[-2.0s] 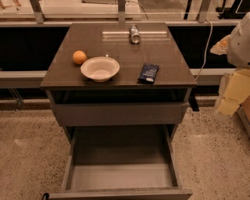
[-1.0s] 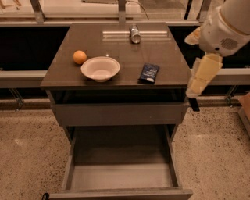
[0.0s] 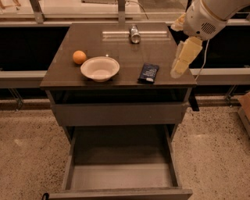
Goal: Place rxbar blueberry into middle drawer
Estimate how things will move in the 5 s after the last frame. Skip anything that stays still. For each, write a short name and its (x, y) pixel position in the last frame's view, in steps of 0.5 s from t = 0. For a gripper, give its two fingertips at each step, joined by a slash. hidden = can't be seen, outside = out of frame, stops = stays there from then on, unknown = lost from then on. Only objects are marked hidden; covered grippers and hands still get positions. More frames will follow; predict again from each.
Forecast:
dark blue rxbar snack bar: (148, 73) (148, 73) (148, 73) (148, 74) (148, 74) (146, 72) (144, 71) stops
robot gripper with yellow fingers: (175, 76)/(172, 27) (164, 79)/(164, 36) (154, 84)/(157, 46) (146, 88)/(149, 56) (141, 89)/(142, 65) (144, 91)/(146, 62) (147, 93)/(150, 60) (147, 92)/(151, 59) (147, 90)/(150, 61) (145, 91)/(148, 61) (143, 92)/(145, 62)

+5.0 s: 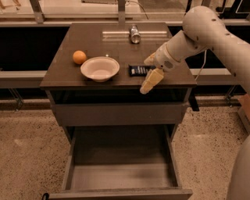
dark blue rxbar snack bar: (144, 71) (141, 72) (139, 72) (141, 78) (143, 84) (130, 119) (116, 154) stops
robot gripper with yellow fingers: (143, 92)/(145, 62) (140, 88)/(141, 64) (139, 89)/(139, 65) (143, 97)/(141, 70) (148, 106)/(144, 76) (144, 102)/(142, 85) (141, 98)/(139, 95) (141, 99)/(139, 96) (140, 100)/(138, 96) (141, 108)/(137, 92) (145, 118)/(137, 86)

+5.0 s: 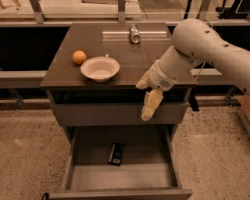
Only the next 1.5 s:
robot gripper with yellow fingers: (145, 118)/(137, 86) (144, 118)/(137, 86) (142, 116)/(137, 86) (142, 111)/(139, 97)

